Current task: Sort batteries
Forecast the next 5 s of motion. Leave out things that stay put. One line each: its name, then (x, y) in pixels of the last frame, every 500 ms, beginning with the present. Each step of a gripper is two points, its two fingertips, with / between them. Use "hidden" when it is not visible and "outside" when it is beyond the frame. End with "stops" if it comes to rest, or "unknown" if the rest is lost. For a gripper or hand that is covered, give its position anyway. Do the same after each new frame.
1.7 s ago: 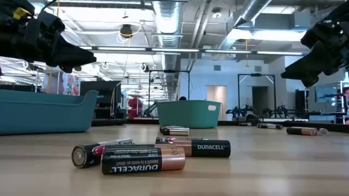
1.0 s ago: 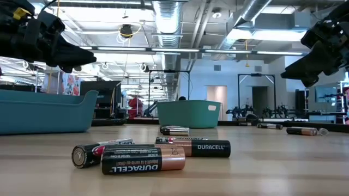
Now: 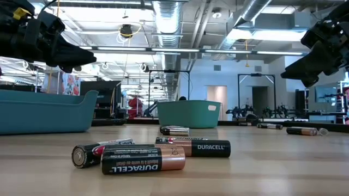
blue plastic basket: (44, 112) (44, 112) (44, 112) (44, 112) (44, 112) (44, 112) (44, 112) (65, 108) (86, 105) (107, 102) (136, 106)
green plastic basket: (189, 114) (189, 114) (189, 114) (189, 114) (189, 114) (189, 114) (189, 114) (189, 114) (189, 114) (189, 114) (197, 114)
robot's left gripper: (95, 62)/(93, 59) (95, 62)/(92, 59) (95, 61)/(93, 55) (97, 45)/(96, 37) (100, 43)/(100, 37) (69, 73)/(70, 72) (47, 92)/(48, 91) (29, 109)/(30, 109) (48, 104)/(48, 104) (90, 103)/(90, 103) (123, 107)/(123, 107)

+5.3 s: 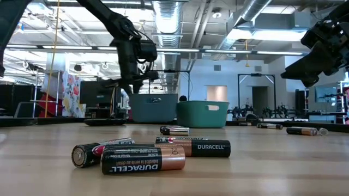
blue plastic basket: (153, 108) (150, 108) (148, 109) (145, 112) stops
robot's left gripper: (136, 106)/(136, 106) (135, 105)/(135, 105) (129, 106)/(129, 106) (123, 110)/(126, 110) (121, 108)/(127, 108) (123, 77)/(129, 76) (127, 58)/(130, 56) (128, 52)/(132, 49) (119, 61)/(123, 57) (103, 70)/(105, 67) (82, 57)/(83, 53)
robot's right gripper: (286, 72)/(282, 77) (286, 72)/(282, 78) (286, 72)/(282, 78) (286, 72)/(282, 78) (286, 72)/(282, 78) (286, 72)/(282, 78) (286, 72)/(282, 78) (286, 71)/(283, 79) (284, 69)/(282, 78) (257, 47)/(258, 54) (234, 90)/(240, 94)

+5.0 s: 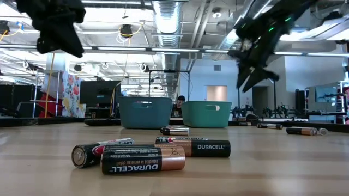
robot's right gripper: (234, 90)/(240, 94) (215, 104)/(221, 107) (216, 112)/(223, 114) (224, 109)/(230, 110) (228, 118)/(229, 118) (227, 118)/(228, 118) (231, 118)/(232, 118) (230, 118)/(236, 117) (227, 98)/(237, 98) (251, 77)/(258, 77) (269, 84)/(276, 85)

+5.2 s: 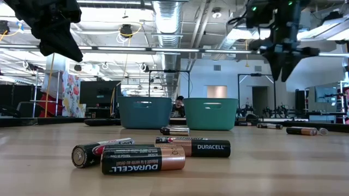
robot's left gripper: (82, 60)/(83, 58) (83, 62)/(84, 56) (69, 74)/(74, 66) (19, 91)/(33, 87) outside outside outside outside outside outside (14, 89)/(17, 89)
robot's right gripper: (277, 80)/(285, 81) (296, 80)/(307, 82) (306, 77)/(316, 79) (324, 71)/(332, 74) (334, 66)/(340, 70) (332, 59)/(338, 65) (333, 59)/(338, 65) (333, 59)/(338, 65) (333, 59)/(338, 66) (330, 59)/(335, 65) (328, 60)/(333, 66)

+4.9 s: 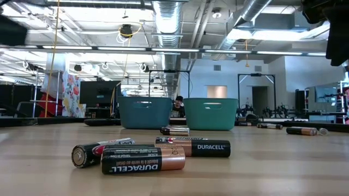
dark cylindrical battery: hidden (103, 72) (138, 91) hidden hidden hidden hidden hidden hidden hidden hidden
robot's left gripper: outside (110, 72)/(111, 72) (143, 91)/(144, 91) (150, 114)/(150, 114) (152, 117)/(153, 117) (150, 119)/(152, 120) (150, 111)/(153, 112) (145, 63)/(150, 60) (83, 41)/(89, 35) outside outside
robot's right gripper: (329, 59)/(335, 65) (308, 75)/(317, 80) (292, 82)/(304, 86) (283, 82)/(295, 87) (282, 83)/(294, 87) (282, 83)/(294, 87) (282, 83)/(294, 87) (280, 79)/(290, 84) (298, 71)/(305, 78) (312, 68)/(317, 76) (317, 67)/(321, 75)

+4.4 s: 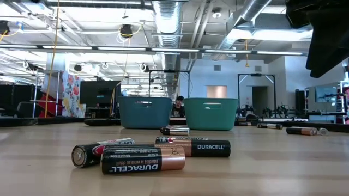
black and silver battery: hidden hidden hidden hidden hidden (75, 69) (119, 75) (194, 86) hidden hidden hidden
robot's left gripper: outside outside outside outside outside outside (144, 73)/(145, 72) (205, 84)/(206, 83) (202, 120)/(203, 119) (200, 120)/(202, 120) (201, 105)/(205, 105)
robot's right gripper: (310, 69)/(315, 76) (317, 67)/(321, 75) (317, 67)/(321, 75) (318, 66)/(321, 74) (318, 66)/(321, 74) (317, 67)/(320, 75) (300, 74)/(308, 80) (283, 78)/(293, 83) stops

